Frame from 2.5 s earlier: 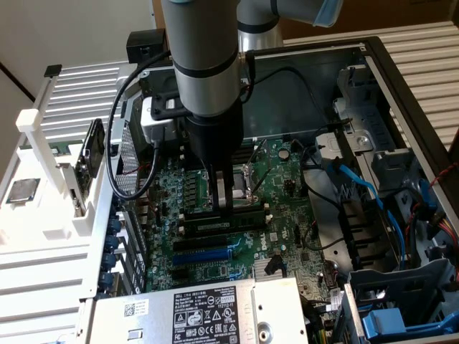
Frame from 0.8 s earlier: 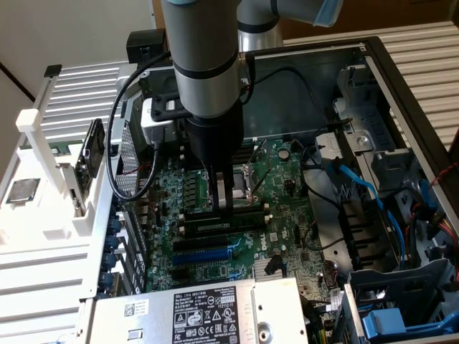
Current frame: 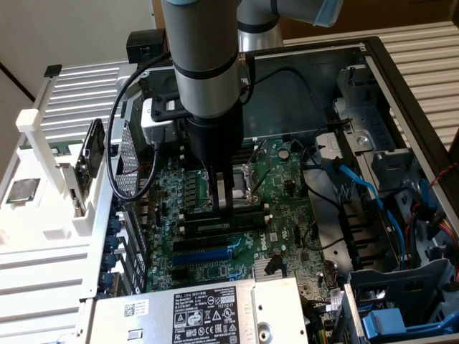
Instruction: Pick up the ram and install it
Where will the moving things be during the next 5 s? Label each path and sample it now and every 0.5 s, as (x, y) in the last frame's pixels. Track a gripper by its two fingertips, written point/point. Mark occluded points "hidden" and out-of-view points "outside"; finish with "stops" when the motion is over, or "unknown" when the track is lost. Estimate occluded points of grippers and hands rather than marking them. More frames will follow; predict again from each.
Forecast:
black robot gripper: (226, 217)/(225, 214) (226, 216)/(225, 213) (226, 215)/(225, 212) (226, 214)/(225, 211) (226, 213)/(225, 210) (226, 212)/(226, 209) (226, 211)/(226, 208) stops

